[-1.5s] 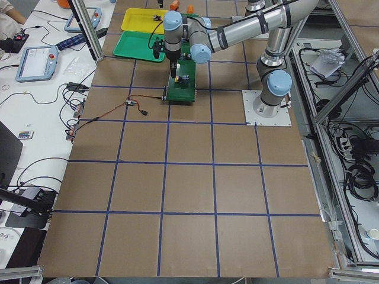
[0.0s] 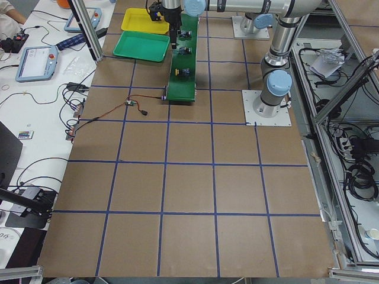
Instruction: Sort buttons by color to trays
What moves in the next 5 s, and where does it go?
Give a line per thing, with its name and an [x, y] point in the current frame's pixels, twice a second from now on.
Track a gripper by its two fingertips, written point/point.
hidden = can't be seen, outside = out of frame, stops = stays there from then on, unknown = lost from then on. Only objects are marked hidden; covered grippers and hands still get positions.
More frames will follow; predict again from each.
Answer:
green push button: [185, 34] hidden hidden hidden hidden [155, 38] stops
green push button: [185, 51] [185, 49] [185, 47] [185, 45] [185, 43] [186, 41] [186, 40] [186, 38] [186, 36] [186, 35] [184, 33]
yellow push button: [182, 72] [183, 70] [183, 68] [183, 66] [183, 64] [183, 62] [184, 60] [184, 58] [184, 56] [184, 54] [184, 52]
robot's right gripper: [180, 35]/[181, 27] [185, 37]/[186, 31] [182, 32]/[183, 29] [163, 25]/[164, 21] [156, 35]/[157, 32] [156, 39]/[157, 32] [162, 27]/[163, 18] [180, 23]/[181, 15] [183, 30]/[184, 22] [183, 34]/[184, 27] [185, 36]/[186, 30]

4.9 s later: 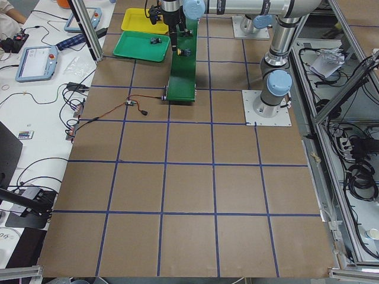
green push button: [186, 33] [176, 30] [165, 27] [159, 29] [157, 36] [155, 42] [155, 45] stops
yellow push button: [184, 52] [184, 50] [185, 49] [185, 47] [185, 45] [185, 43] [185, 42] [185, 40] [185, 38] [185, 35] [184, 30]
robot's right gripper: [185, 36]/[186, 30] [184, 33]/[184, 31] [166, 25]/[167, 22] [155, 36]/[156, 34] [153, 41]/[153, 36] [158, 27]/[160, 20] [175, 20]/[177, 13] [180, 27]/[181, 20] [182, 32]/[183, 24] [184, 37]/[184, 29] [186, 39]/[186, 32]

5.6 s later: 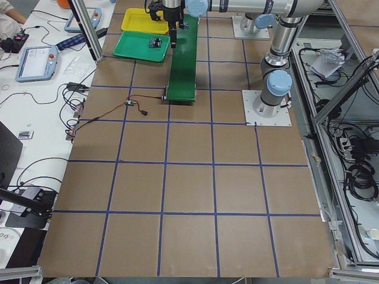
yellow push button: [182, 25] [174, 24] [166, 22] [158, 21] stops
robot's right gripper: [182, 29]/[183, 26] [168, 11]/[168, 8] [159, 12]/[160, 9] [158, 17]/[159, 14] [159, 14]/[161, 6] outside outside outside stops

